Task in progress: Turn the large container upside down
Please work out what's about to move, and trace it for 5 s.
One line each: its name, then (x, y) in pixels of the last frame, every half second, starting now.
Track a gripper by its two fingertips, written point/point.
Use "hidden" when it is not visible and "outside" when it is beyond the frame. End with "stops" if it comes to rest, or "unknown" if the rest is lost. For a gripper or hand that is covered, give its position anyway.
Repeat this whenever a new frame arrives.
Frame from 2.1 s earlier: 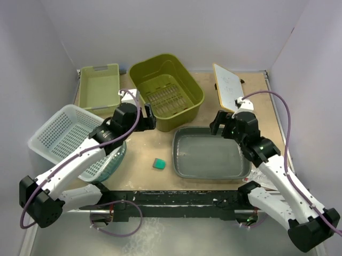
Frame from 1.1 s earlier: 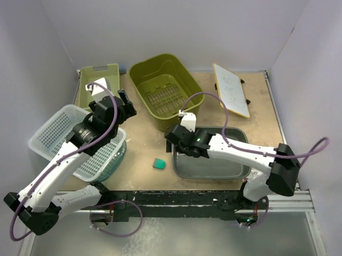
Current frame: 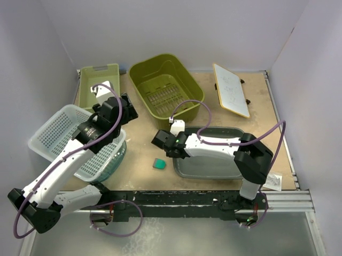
dark gray plastic tub: (212, 153) (206, 150) (196, 147) (177, 146) (179, 145) (168, 145) (175, 142) (181, 145) (179, 151) (187, 154) (196, 157)
small teal block: (159, 164) (159, 164) (159, 164) (159, 164) (159, 164) (159, 164) (159, 164) (143, 172) (115, 185) stops
robot's left gripper: (115, 114)/(132, 107) (117, 115)/(134, 109) (117, 114)/(134, 107) (116, 113)/(133, 106) (118, 113)/(135, 107) (123, 114)/(140, 109) (121, 114)/(139, 108) (121, 112)/(139, 108) (133, 132)/(149, 131) (142, 139)/(157, 137) (152, 152)/(166, 149)
robot's right gripper: (173, 151)/(177, 151) (170, 146)/(170, 146) (166, 139)/(166, 139) (162, 139)/(162, 139) (167, 131)/(167, 131) (158, 128)/(158, 129) (178, 128)/(178, 128) (198, 133)/(198, 133) (218, 152)/(219, 153) (235, 150)/(237, 151) (229, 146)/(247, 154)

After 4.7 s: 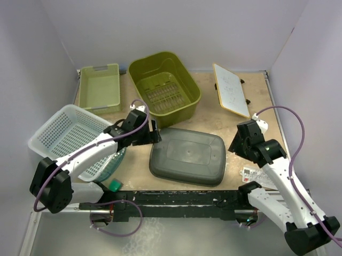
dark gray plastic tub: (188, 156) (201, 158) (219, 156) (226, 155) (227, 155) (229, 151) (230, 145) (230, 143) (236, 142) (241, 142) (245, 142)
flat printed plastic packet: (261, 179) (261, 179) (274, 181) (281, 182) (282, 182) (283, 182) (283, 182) (283, 182) (284, 182) hidden hidden
robot's left gripper: (146, 141)/(161, 139) (163, 156)/(176, 154) (185, 149)/(199, 147) (193, 141)/(207, 141) (190, 149)/(203, 149) (192, 153)/(205, 154) (192, 153)/(205, 155) (196, 145)/(210, 147) (203, 145)/(216, 146) (214, 152)/(227, 155) (215, 165)/(228, 170)
robot's right gripper: (232, 148)/(243, 153) (229, 146)/(247, 154) (230, 143)/(248, 151) (235, 145)/(253, 154) (231, 161)/(248, 174) (218, 164)/(232, 178) (223, 151)/(240, 161) (224, 146)/(243, 154) (232, 132)/(252, 142) (235, 137)/(256, 147) (235, 138)/(255, 148)

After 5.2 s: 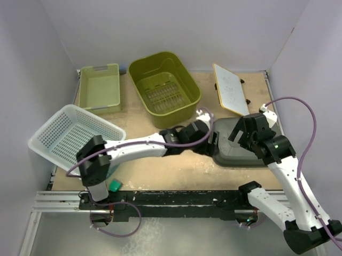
large olive green container: (165, 90) (165, 90) (165, 90) (159, 96) (153, 102) (153, 102) (152, 100) (162, 92) (183, 93) (175, 91) (178, 97)
pink plastic clip: hidden hidden hidden hidden hidden hidden (179, 114) (183, 115) (191, 118) (192, 117) (194, 117)
robot's left gripper: (204, 147)/(218, 151) (163, 98)/(179, 97) (164, 105)/(180, 106) (153, 125)/(168, 126) (154, 101)/(171, 100) (171, 90)/(186, 87) (179, 94)/(183, 94) (185, 89)/(186, 89) (200, 80)/(201, 80) (178, 77)/(178, 76) (170, 87)/(171, 83)
robot's right gripper: (233, 136)/(253, 145) (199, 135)/(215, 139) (196, 144)/(214, 147) (203, 144)/(221, 147) (213, 130)/(234, 134) (218, 137)/(239, 141) (219, 138)/(240, 142) stops

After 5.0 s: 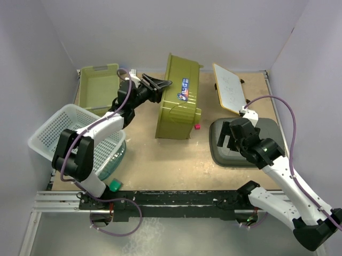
large olive green container: (178, 97) (178, 97) (177, 97) (175, 97) (170, 97) (163, 95) (161, 94) (160, 94) (175, 101) (185, 103) (181, 100)
pink plastic clip: (194, 117) (194, 117) (194, 117) (194, 117) (194, 117) (194, 117) (194, 117) (194, 117) (207, 110) (218, 105) hidden
robot's left gripper: (169, 90)/(171, 83) (150, 85)/(161, 78) (163, 81)/(181, 83) (157, 85)/(169, 87) (153, 82)/(154, 82) (146, 81)/(147, 81) (143, 81)/(144, 81) (139, 83)/(140, 83) (141, 112)/(142, 112) (129, 111)/(140, 109) (110, 101)/(124, 97)
robot's right gripper: (221, 139)/(242, 143) (218, 142)/(239, 145) (217, 140)/(237, 144) (217, 140)/(237, 144) (191, 131)/(207, 133) (182, 119)/(190, 119) (174, 110)/(177, 110) (169, 108)/(169, 108) (161, 110)/(161, 110) (163, 113)/(164, 113) (140, 100)/(148, 99)

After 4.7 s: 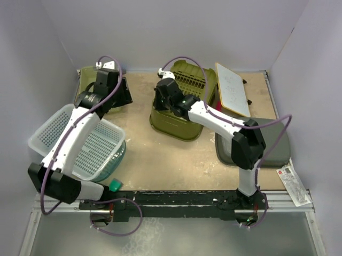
large olive green container: (183, 100) (179, 99) (176, 97) (171, 91) (166, 86) (161, 85) (158, 84) stops
pink plastic clip: (218, 107) hidden (216, 114) stops
robot's left gripper: (118, 101)/(130, 98) (108, 99)/(122, 95) (113, 100)/(127, 96) (113, 104)/(127, 100) (108, 111)/(122, 106) (106, 113)/(120, 108) (103, 113)/(117, 108) (104, 115)/(118, 110) (118, 107)/(130, 100) (124, 99)/(135, 91) (128, 103)/(138, 96)
robot's right gripper: (154, 104)/(155, 104) (152, 101)/(169, 97) (193, 140)/(210, 136) (149, 124)/(163, 119) (153, 129)/(167, 122) (133, 116)/(147, 110) (144, 124)/(158, 118) (133, 111)/(147, 106) (167, 89)/(184, 87) (182, 82)/(197, 84) (188, 81)/(201, 85)

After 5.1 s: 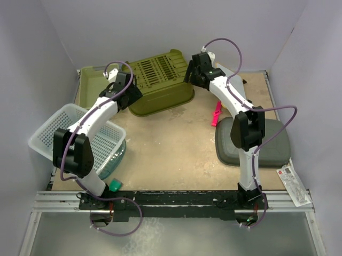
large olive green container: (158, 83) (158, 83) (160, 83) (169, 84) (173, 81) stops
light green perforated basket: (99, 89) (99, 89) (99, 89) (99, 89) (99, 89) (99, 89) (99, 89) (103, 85) (113, 64) (187, 107) (203, 127)
robot's left gripper: (128, 102)/(138, 95) (128, 103)/(138, 96) (128, 102)/(138, 95) (134, 101)/(143, 94) (134, 91)/(145, 86) (114, 85)/(128, 82) (114, 98)/(123, 97) (122, 91)/(123, 91) (126, 69)/(126, 68) (186, 121)/(186, 121) (194, 133)/(194, 133)
robot's right gripper: (188, 80)/(201, 84) (185, 75)/(199, 81) (193, 75)/(195, 76) (202, 81)/(202, 81) (198, 79)/(210, 86) (205, 76)/(223, 83) (209, 89)/(226, 96) (213, 92)/(231, 98) (220, 101)/(238, 108) (238, 110)/(259, 117) (245, 110)/(267, 117)

